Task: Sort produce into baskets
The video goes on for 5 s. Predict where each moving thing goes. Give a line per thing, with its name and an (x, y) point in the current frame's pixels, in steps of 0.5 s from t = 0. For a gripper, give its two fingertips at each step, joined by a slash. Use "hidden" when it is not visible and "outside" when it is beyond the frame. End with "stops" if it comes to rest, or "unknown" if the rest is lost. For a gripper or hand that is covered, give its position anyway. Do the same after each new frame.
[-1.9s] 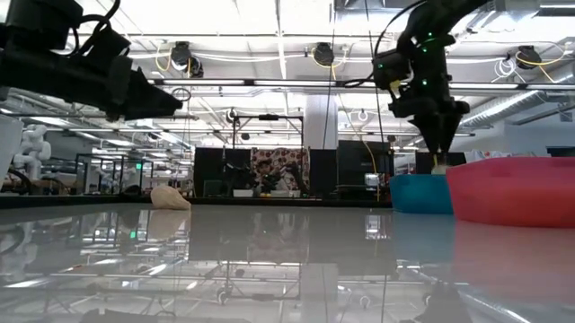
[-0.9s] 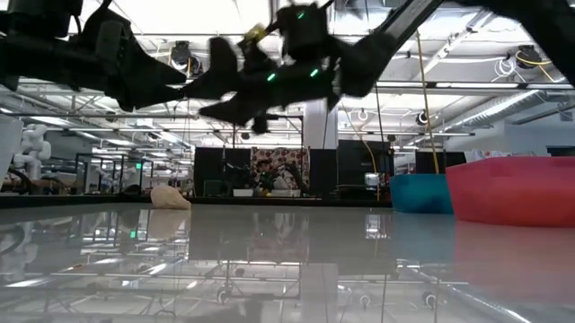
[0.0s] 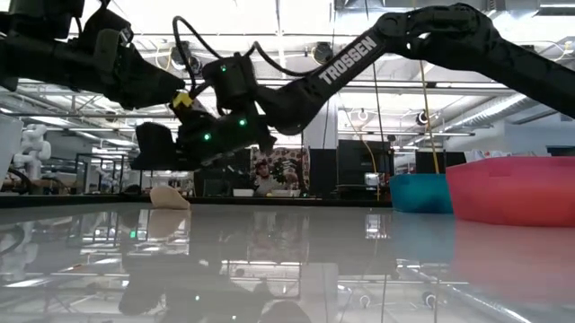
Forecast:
beige lumpy produce piece: (169, 198) (179, 197) (189, 196) (199, 195) (293, 174) (372, 163) (420, 163) hidden hidden hidden hidden
robot's left gripper: (185, 95)/(186, 84) (185, 96)/(186, 86) (185, 96)/(186, 85) (185, 96)/(186, 85) (185, 96)/(186, 86) (185, 97)/(186, 86) (184, 98)/(185, 88) (186, 93)/(185, 77) (190, 72)/(185, 52) (188, 58)/(183, 36) (187, 54)/(179, 35)
robot's right gripper: (133, 166)/(158, 167) (150, 190)/(175, 193) (159, 219)/(179, 219) (192, 207)/(198, 207) (292, 179)/(297, 177) (378, 162)/(379, 159) (436, 169)/(442, 165) (440, 161)/(451, 154) (418, 109)/(431, 113) (412, 49)/(407, 77) (425, 95)/(424, 100)

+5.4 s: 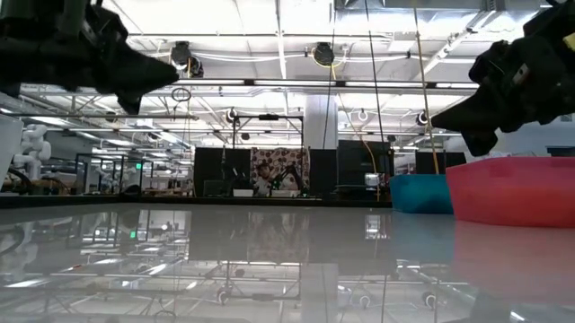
robot's left gripper: (180, 74)/(177, 67) (169, 84)/(169, 84) (155, 88)/(154, 87) (148, 82)/(148, 82) stops
robot's right gripper: (432, 121)/(432, 122) (438, 131)/(438, 131) (446, 115)/(446, 115) (465, 109)/(465, 109) (469, 106)/(469, 106) stops

